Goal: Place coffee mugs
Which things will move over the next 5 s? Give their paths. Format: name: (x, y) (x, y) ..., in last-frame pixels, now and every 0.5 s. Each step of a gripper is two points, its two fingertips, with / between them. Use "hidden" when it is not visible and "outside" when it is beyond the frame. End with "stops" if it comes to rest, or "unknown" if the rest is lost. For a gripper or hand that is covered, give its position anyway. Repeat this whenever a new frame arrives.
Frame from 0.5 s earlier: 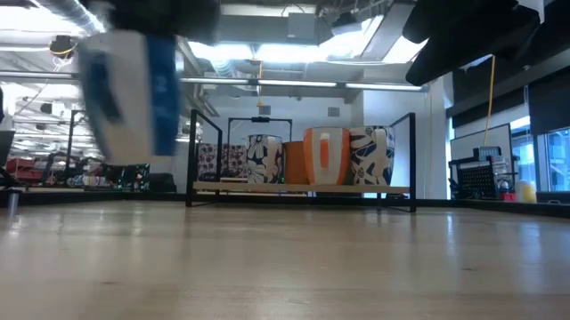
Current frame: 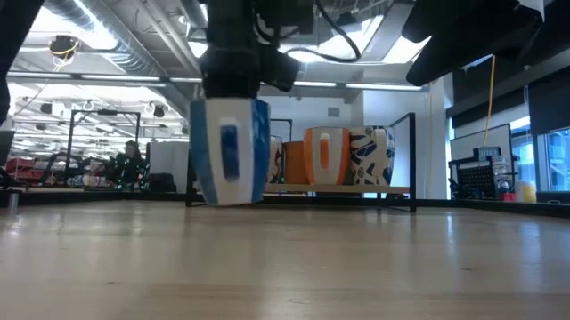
blue and white striped mug: (230, 151) (233, 160) (236, 169) (236, 169) (236, 169) (236, 169) (236, 169) (242, 153) (247, 137) (262, 125) (275, 140)
robot's left gripper: (230, 155)/(230, 155) (235, 172)/(235, 172) (229, 134)/(228, 132) (171, 4)/outside (90, 33)/(77, 19) (88, 41)/(74, 30) (88, 40)/(72, 30) (88, 40)/(72, 30) (87, 41)/(70, 31) (90, 14)/(75, 2) (90, 10)/outside
robot's right gripper: (408, 43)/(413, 80) (408, 43)/(413, 80) (409, 41)/(414, 80) (353, 21)/(365, 60) (242, 82)/(273, 109) (217, 123)/(256, 140) (218, 148)/(256, 158) (225, 160)/(243, 165) (241, 145)/(246, 146) (257, 115)/(261, 116) (269, 133)/(272, 134)

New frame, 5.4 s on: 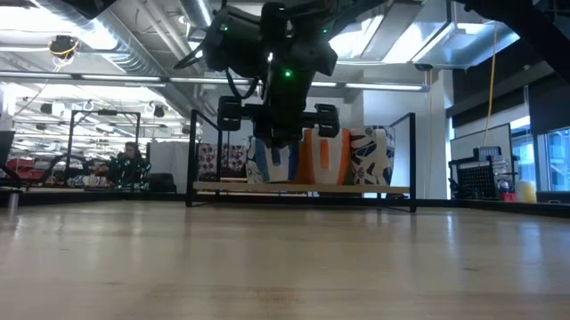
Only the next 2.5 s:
robot's left gripper: (94, 11)/outside (95, 12)/outside (97, 12)/(84, 0) outside outside (149, 11)/(148, 9)
robot's right gripper: (270, 145)/(274, 145) (263, 151)/(276, 153) (270, 118)/(291, 121) outside outside/(379, 1) (436, 62)/(435, 65)

